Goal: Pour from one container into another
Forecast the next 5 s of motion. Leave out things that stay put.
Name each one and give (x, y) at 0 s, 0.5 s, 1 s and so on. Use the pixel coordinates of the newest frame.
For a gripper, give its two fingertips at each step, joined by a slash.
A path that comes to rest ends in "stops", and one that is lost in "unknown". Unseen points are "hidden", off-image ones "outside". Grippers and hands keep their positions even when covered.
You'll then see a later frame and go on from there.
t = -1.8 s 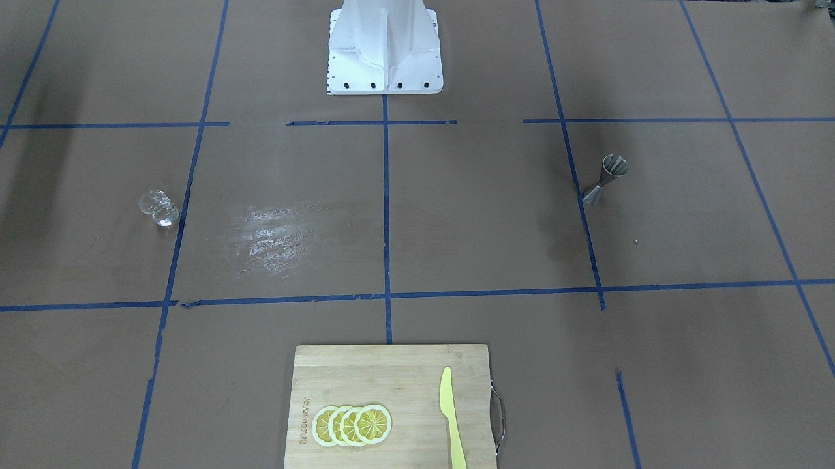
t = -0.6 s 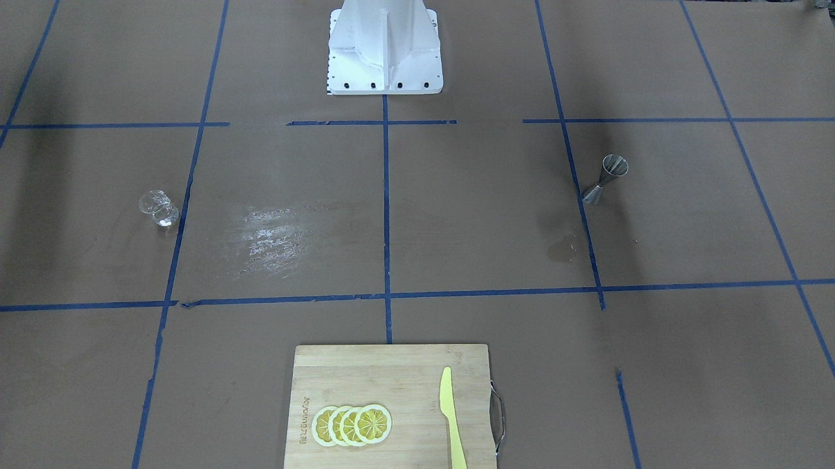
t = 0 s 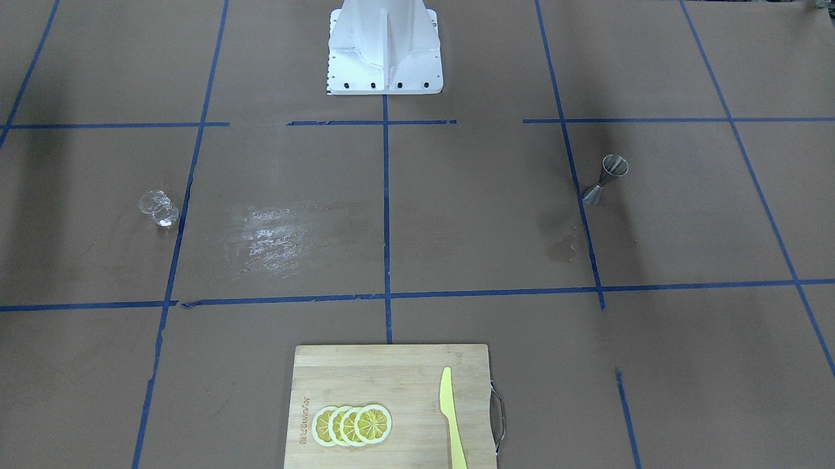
robot's left gripper: outside outside outside outside (791, 185)/(741, 158) (738, 188)/(693, 162) (699, 185)/(656, 162) (677, 178)/(632, 163) (648, 174)/(604, 160) (637, 177)/(593, 164) (625, 184)/(582, 172)

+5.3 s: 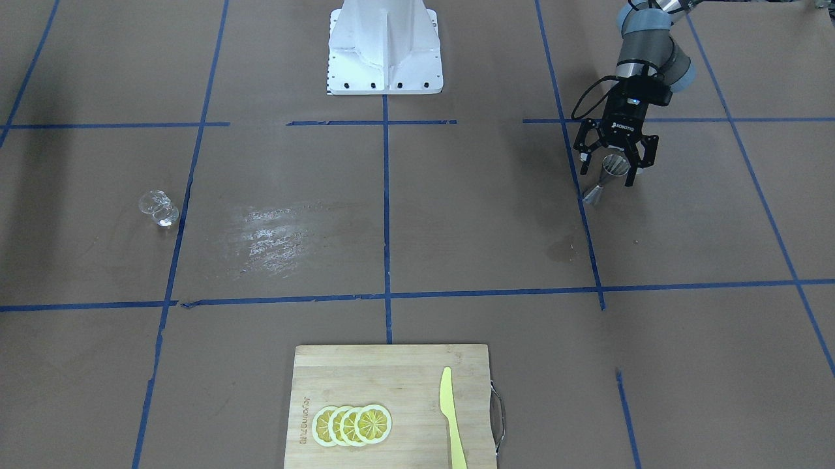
steel double-cone jigger: (605, 179) (605, 179) (605, 179) (605, 179) (605, 179) (606, 178) (607, 177) (602, 169) (591, 154) (574, 149) (553, 151)
robot's left gripper: (627, 187)/(584, 176) (625, 191)/(588, 181) (620, 193)/(594, 187) (615, 193)/(593, 187) (611, 193)/(591, 187) (608, 192)/(591, 187) (604, 191)/(595, 188) (605, 184)/(595, 180) (588, 166)/(579, 160) (569, 160)/(561, 153) (550, 164)/(543, 156)

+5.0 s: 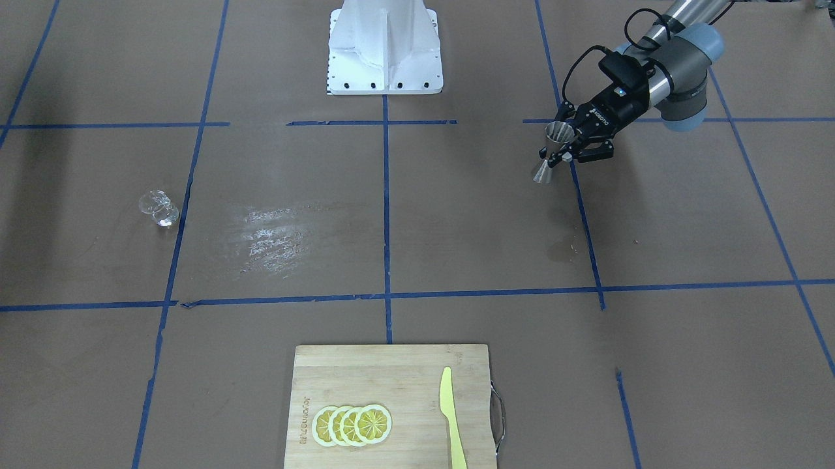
steel double-cone jigger: (552, 151) (483, 173) (429, 186) (408, 181) (387, 177) (372, 174) stops
robot's left gripper: (547, 165)/(540, 157) (485, 191)/(480, 183) (419, 205)/(415, 197) (382, 205)/(379, 196) (369, 188)/(367, 179) stops
robot's right gripper: outside outside outside outside outside (24, 154)/outside (107, 168)/(53, 164) (142, 172)/(90, 166) (160, 189)/(110, 181) (167, 198)/(118, 189) (174, 206)/(127, 198)

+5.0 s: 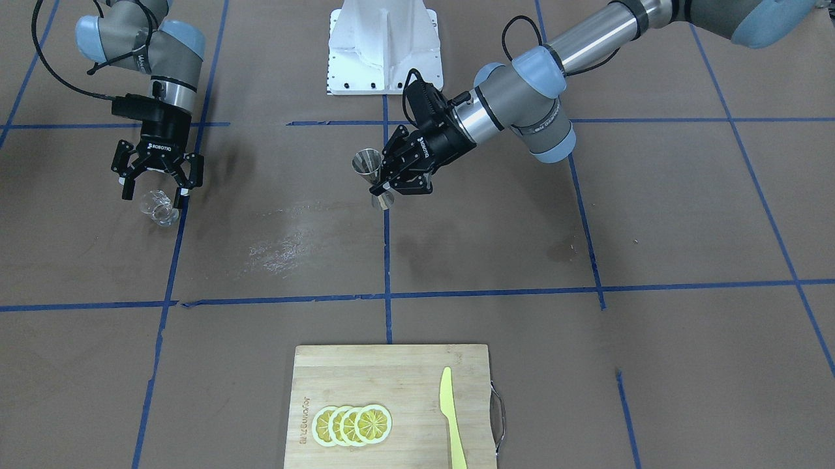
small clear glass measuring cup: (159, 208) (159, 208) (159, 208) (159, 208) (160, 207) (163, 201) (165, 196) (177, 191) (211, 185) (244, 180) (273, 170)
robot's right gripper: (174, 206)/(127, 198) (173, 212)/(128, 203) (172, 214)/(134, 206) (175, 212)/(136, 205) (170, 214)/(140, 208) (168, 214)/(144, 210) (173, 209)/(147, 205) (186, 193)/(157, 191) (199, 186)/(167, 187) (251, 181)/(218, 182) (308, 174)/(275, 170)

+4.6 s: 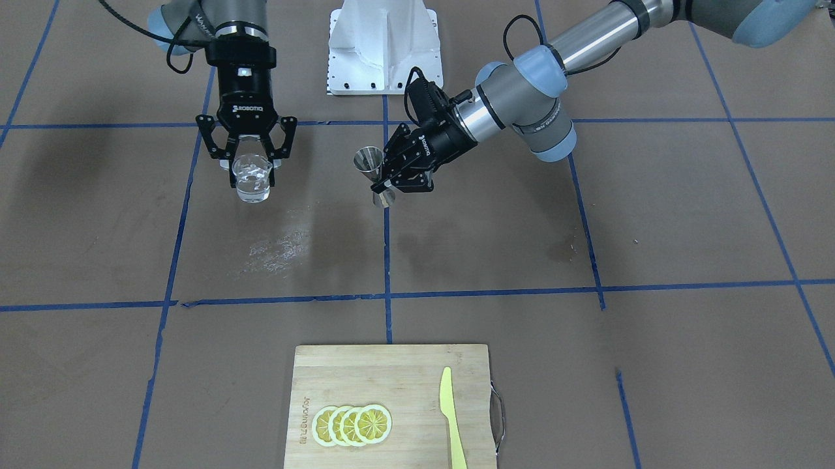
small clear glass measuring cup: (252, 179) (279, 168) (306, 158) (324, 151) (332, 147) (340, 143) stops
robot's right gripper: (267, 180)/(234, 181) (311, 173)/(278, 168) (321, 165)/(290, 158) (332, 154)/(304, 145) (346, 149)/(321, 139) (347, 150)/(322, 140) (342, 151)/(320, 139) (342, 150)/(322, 137) stops

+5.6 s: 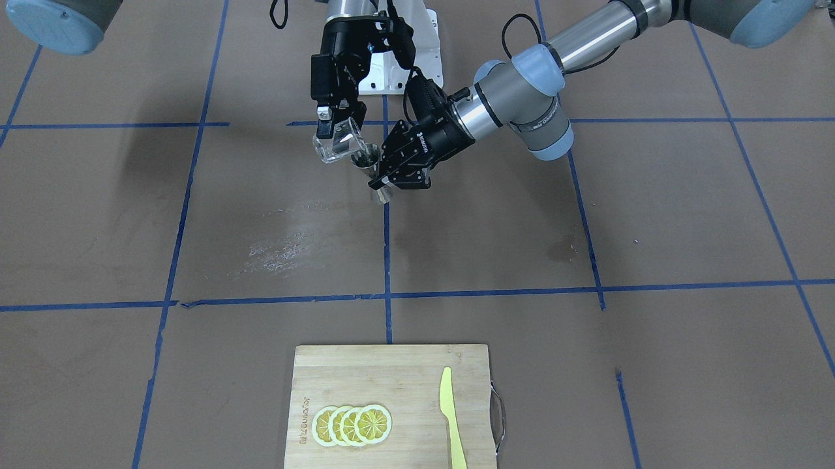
small clear glass measuring cup: (338, 142) (337, 142) (337, 142) (337, 140) (337, 137) (338, 133) (336, 127) (334, 121) (314, 140) (294, 159) (279, 173)
robot's left gripper: (371, 186)/(368, 177) (370, 186)/(368, 177) (370, 185)/(368, 176) (370, 185)/(368, 176) (370, 185)/(368, 176) (370, 184)/(367, 175) (369, 184)/(367, 175) (371, 185)/(368, 175) (372, 185)/(370, 176) (377, 181)/(375, 172) (393, 179)/(390, 170)
robot's right gripper: (338, 148)/(324, 132) (337, 148)/(325, 132) (337, 148)/(325, 132) (337, 148)/(325, 132) (338, 146)/(325, 130) (339, 141)/(325, 124) (343, 136)/(323, 122) (342, 129)/(316, 120) (334, 128)/(302, 126) (307, 160)/(275, 156) (291, 179)/(258, 174)

